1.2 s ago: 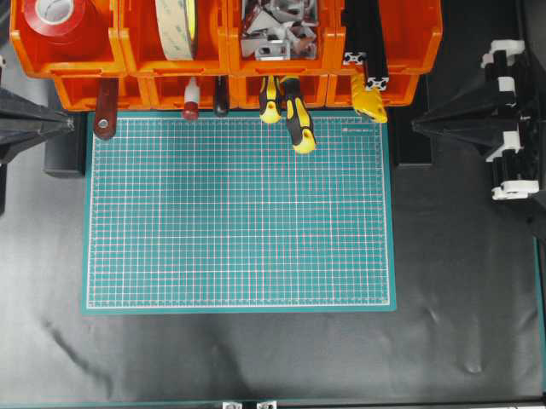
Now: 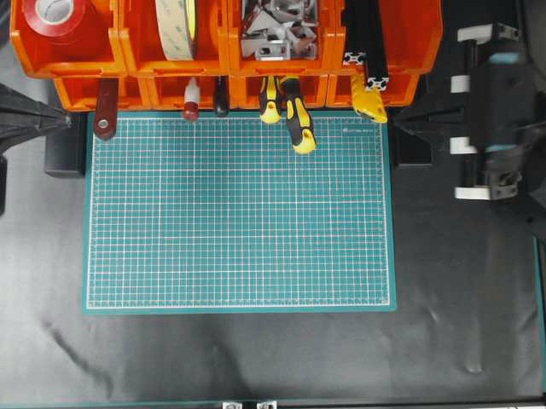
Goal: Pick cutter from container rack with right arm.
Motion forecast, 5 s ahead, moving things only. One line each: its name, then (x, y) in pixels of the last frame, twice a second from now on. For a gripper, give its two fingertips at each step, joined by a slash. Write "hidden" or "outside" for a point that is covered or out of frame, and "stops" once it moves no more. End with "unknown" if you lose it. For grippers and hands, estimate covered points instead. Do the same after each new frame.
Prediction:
yellow utility cutter: (366, 95) (366, 95) (366, 95) (366, 95) (365, 95) (362, 97) (364, 106) (359, 146) (315, 215) (230, 241) (208, 217)
left gripper: (70, 118)/(70, 124) (70, 118)/(70, 123) (70, 117)/(70, 122) (67, 117)/(67, 122) (65, 117)/(65, 122) (64, 117)/(64, 122) (64, 117)/(64, 122) (61, 117)/(61, 122) (49, 118)/(49, 123) (27, 125)/(27, 130) (18, 122)/(18, 127)
right gripper: (394, 118)/(394, 123) (387, 109)/(388, 139) (382, 99)/(378, 144) (379, 92)/(363, 127) (377, 93)/(362, 121) (371, 96)/(362, 121) (367, 107)/(363, 132) (362, 149)/(359, 174) (319, 218)/(325, 247) (230, 243)/(240, 266) (206, 218)/(215, 237)

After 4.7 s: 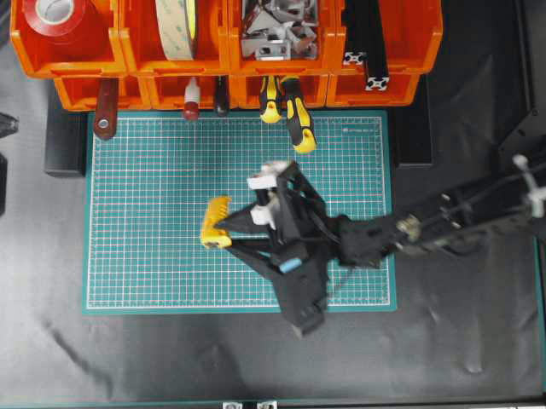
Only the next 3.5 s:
yellow utility cutter: (216, 222) (204, 214) (204, 225) (203, 236) (203, 247) stops
large yellow-black screwdriver: (297, 109) (297, 109) (297, 109) (298, 109) (299, 108) (310, 104) stops
right gripper: (214, 225)/(224, 245) (202, 215)/(211, 233) (215, 210)/(225, 235) (228, 205)/(240, 238) (241, 200)/(255, 240) (290, 180)/(296, 229) (352, 143)/(356, 197) (392, 118)/(397, 173)

